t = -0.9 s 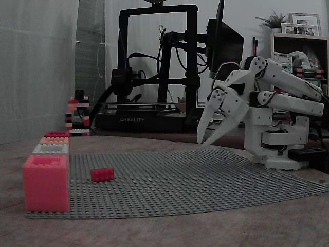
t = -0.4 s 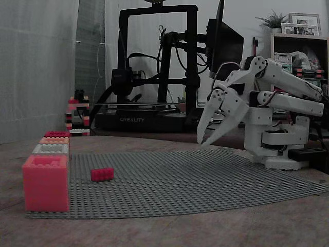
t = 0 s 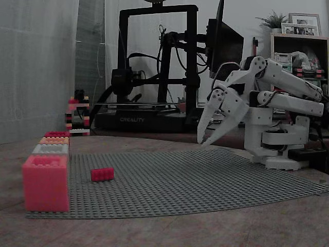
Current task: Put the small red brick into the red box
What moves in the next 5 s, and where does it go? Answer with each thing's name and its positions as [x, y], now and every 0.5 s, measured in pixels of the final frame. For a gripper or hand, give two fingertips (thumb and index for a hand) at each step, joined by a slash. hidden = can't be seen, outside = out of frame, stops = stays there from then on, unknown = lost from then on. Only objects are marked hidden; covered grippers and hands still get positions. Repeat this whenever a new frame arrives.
small red brick: [102, 174] [102, 174] [102, 174] [102, 174] [102, 174] [102, 174] [102, 174] [100, 173] [100, 173] [90, 136] [77, 115]
human hand: outside [323, 93]/[321, 86] [309, 81]/[307, 74] [302, 80]/[297, 74] [298, 81]/[292, 76] [296, 82]/[290, 78] stops
gripper: [202, 146]/[202, 146] [196, 140]/[196, 140] [172, 125]/[172, 125] [130, 138]/[128, 137] [115, 157]/[110, 155] [108, 168]/[104, 166] [101, 171]/[96, 168] [103, 173]/[98, 170] [106, 180]/[104, 178] [100, 157]/[97, 155] [77, 110]/[75, 108]

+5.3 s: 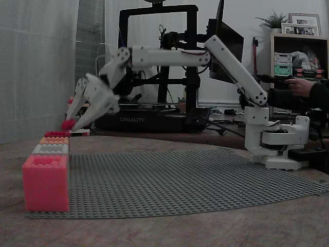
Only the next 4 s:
human hand: [290, 85]/[284, 81] [291, 85]/[285, 81] [292, 84]/[285, 80] [299, 84]/[295, 79] [316, 86]/[315, 81] [323, 99]/[322, 94] [324, 105]/[323, 101] stops
gripper: [71, 129]/[69, 127] [59, 133]/[57, 131] [57, 134]/[53, 129] [64, 126]/[60, 120] [134, 121]/[134, 121] [187, 147]/[187, 147] [202, 150]/[202, 149] stops

